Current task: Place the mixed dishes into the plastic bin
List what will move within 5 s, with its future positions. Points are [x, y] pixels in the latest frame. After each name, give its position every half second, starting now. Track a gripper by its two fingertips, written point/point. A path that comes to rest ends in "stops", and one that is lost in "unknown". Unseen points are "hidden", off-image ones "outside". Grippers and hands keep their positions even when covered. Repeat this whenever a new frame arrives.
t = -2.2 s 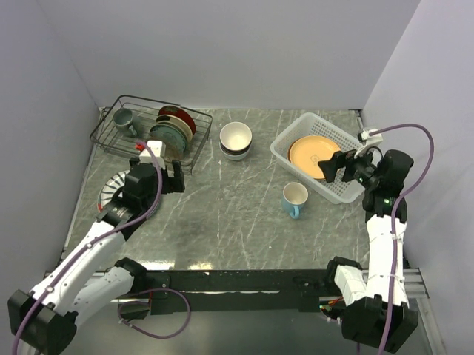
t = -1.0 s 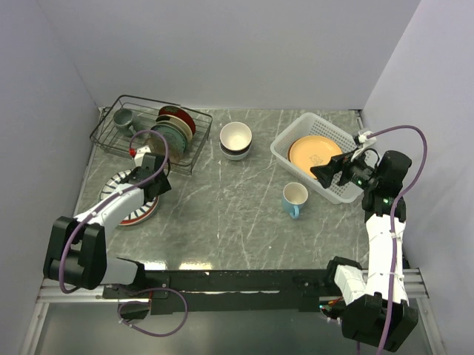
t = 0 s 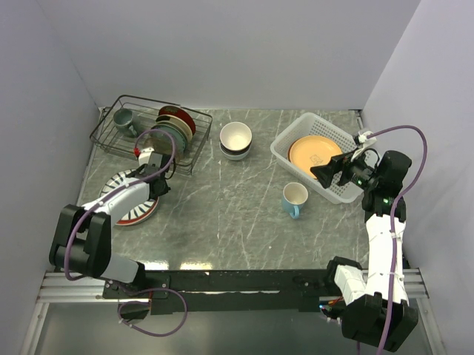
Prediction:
robot's left gripper: [154, 192]/[158, 191] [155, 193]/[157, 192] [154, 192]/[156, 192] [149, 193]/[156, 192] [148, 191]/[155, 190] [155, 190]/[155, 190] [163, 192]/[163, 192] [169, 195]/[169, 195] [163, 196]/[174, 196] [160, 195]/[171, 196] [158, 195]/[170, 195]

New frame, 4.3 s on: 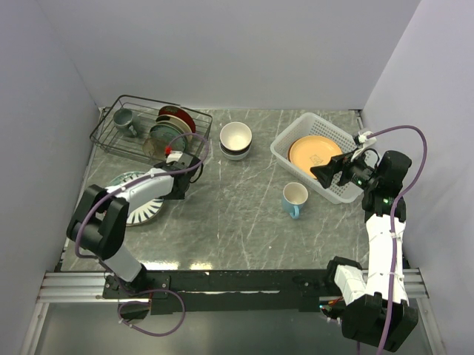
white plate with blue stripes: [135, 199] [133, 198] [132, 198] [132, 197] [133, 198] [136, 198] [139, 197] [140, 196] [141, 196] [143, 195] [146, 195]
robot's left gripper: [159, 196]/[171, 197] [160, 195]/[169, 196] [157, 194]/[169, 195] [158, 195]/[164, 195] [160, 194]/[163, 194] [165, 193]/[166, 193] [165, 188]/[166, 188] [160, 187]/[161, 187] [160, 184]/[161, 184] [163, 182]/[164, 182] [165, 182]/[166, 182]
robot's right gripper: [312, 167]/[331, 158] [312, 167]/[331, 158] [312, 167]/[331, 158] [312, 167]/[331, 158] [312, 167]/[331, 158] [312, 167]/[331, 158] [312, 167]/[331, 158] [312, 167]/[331, 158] [309, 169]/[327, 158] [257, 204]/[262, 185] [204, 213]/[213, 204]

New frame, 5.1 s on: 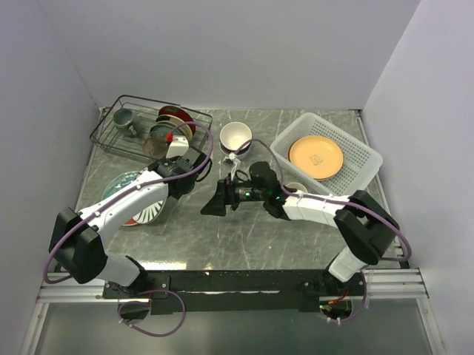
white plate with blue stripes: [146, 195] [146, 195] [145, 195] [144, 195] [145, 195] [141, 197] [141, 198] [147, 199] [155, 195] [163, 190] [199, 173]
robot's left gripper: [166, 181]/[167, 181] [166, 180]/[167, 180] [166, 181]/[167, 180] [161, 178]/[162, 178] [164, 179]/[165, 178] [163, 177]/[164, 177] [161, 177]/[163, 176] [159, 173]/[165, 170] [145, 169]/[170, 157] [144, 168]/[170, 156] [149, 164]/[170, 153]
robot's right gripper: [200, 212]/[209, 204] [175, 209]/[185, 208] [166, 203]/[174, 203] [159, 200]/[166, 202] [156, 198]/[164, 201] [153, 195]/[157, 197] [153, 194]/[156, 196] [162, 199]/[165, 201] [167, 202]/[170, 204] [178, 188]/[180, 191] [217, 171]/[217, 174]

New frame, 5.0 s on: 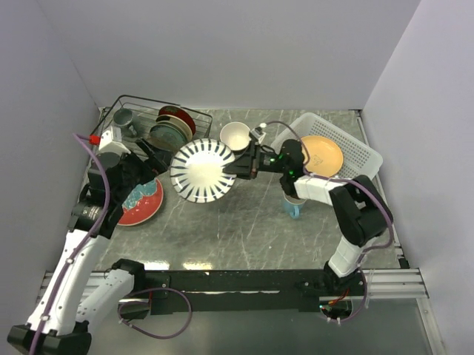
white plate with blue stripes: [203, 171] [221, 174] [223, 179] [226, 183] [231, 186] [253, 173] [290, 152] [327, 151] [332, 152] [326, 153] [323, 154]
robot's left gripper: [152, 163]/[172, 152] [181, 182]/[187, 175] [195, 189]/[198, 185] [203, 190]/[204, 190] [209, 195]/[210, 195] [202, 185]/[210, 182] [165, 173]/[187, 172] [155, 183]/[180, 183] [154, 183]/[179, 183] [153, 183]/[178, 183] [149, 182]/[175, 181]
robot's right gripper: [222, 170]/[222, 172] [241, 172]/[241, 174] [242, 176]/[242, 178] [244, 179]/[244, 179] [246, 177]/[249, 175] [262, 169]/[262, 169] [317, 145]/[317, 146] [346, 154]/[346, 155] [349, 154]/[349, 155] [336, 150]/[341, 155] [333, 149]/[348, 153]

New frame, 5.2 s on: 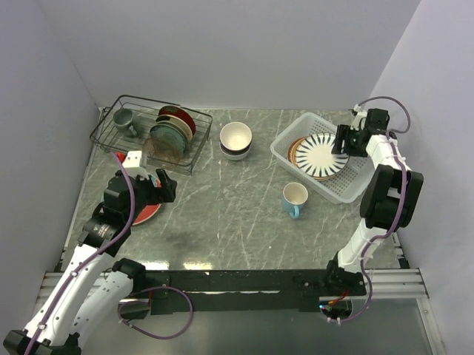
red and teal floral plate: [133, 198] [133, 198] [133, 198] [133, 198] [133, 198] [133, 198] [132, 198] [134, 196] [139, 194] [142, 191] [152, 189]
robot's left gripper: [149, 183]/[175, 182] [147, 182]/[173, 181] [148, 183]/[174, 182] [151, 192]/[177, 188] [151, 192]/[176, 190] [152, 197]/[172, 197] [157, 196]/[162, 196] [157, 191]/[160, 191] [154, 184]/[156, 184] [151, 175]/[153, 175] [166, 176]/[168, 177]
robot's right gripper: [333, 152]/[349, 154] [340, 141]/[360, 141] [330, 144]/[357, 138] [317, 169]/[340, 162] [314, 170]/[336, 161] stops

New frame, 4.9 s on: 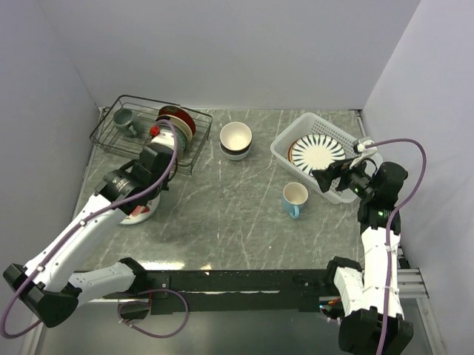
red and teal floral plate: [143, 188] [185, 186] [223, 183] [241, 181] [249, 179] [257, 177] [266, 177] [288, 166] [307, 160] [320, 149] [330, 146]
robot's left gripper: [157, 174]/[159, 175] [200, 188]/[201, 190] [240, 199]/[241, 200] [259, 198]/[260, 200] [270, 198]/[270, 199] [275, 203]/[276, 204] [276, 192]/[283, 212] [243, 164]/[267, 186] [190, 176]/[216, 188] [174, 180]/[201, 189] [171, 181]/[198, 189]
robot's right gripper: [313, 170]/[335, 161] [313, 170]/[335, 161] [292, 182]/[305, 172] [284, 181]/[291, 176] [280, 176]/[286, 176] [283, 175]/[283, 175] [289, 176]/[289, 176] [311, 168]/[311, 168] [329, 166]/[329, 166] [341, 155]/[341, 155] [349, 155]/[349, 155]

